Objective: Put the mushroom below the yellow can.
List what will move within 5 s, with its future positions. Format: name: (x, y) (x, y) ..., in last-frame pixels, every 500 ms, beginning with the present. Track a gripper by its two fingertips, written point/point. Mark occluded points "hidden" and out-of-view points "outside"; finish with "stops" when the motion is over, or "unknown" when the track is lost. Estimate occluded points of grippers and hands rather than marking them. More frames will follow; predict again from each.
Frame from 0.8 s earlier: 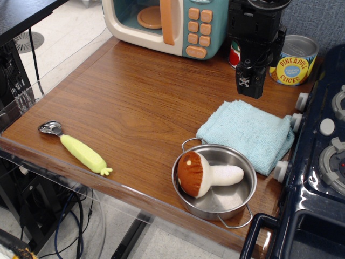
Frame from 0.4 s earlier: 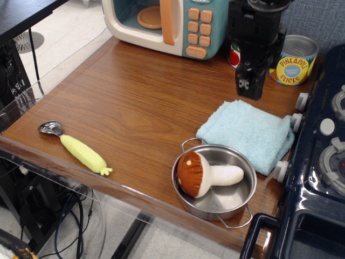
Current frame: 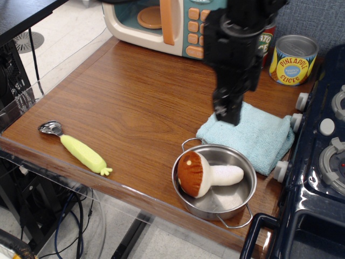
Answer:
plush mushroom: (207, 174) (207, 175) (211, 175) (215, 175) (222, 160) (239, 122) (257, 84) (260, 83) (262, 83) (267, 87) (268, 88)
black robot gripper: (225, 122)/(238, 107) (203, 155)/(219, 136) (188, 180)/(203, 162) (186, 186)/(198, 172) (195, 170)/(205, 159) (217, 133)/(226, 123) (239, 97)/(247, 86) (242, 100)/(249, 89) (243, 104)/(251, 90) (250, 90)/(259, 74) (254, 73)/(263, 59)

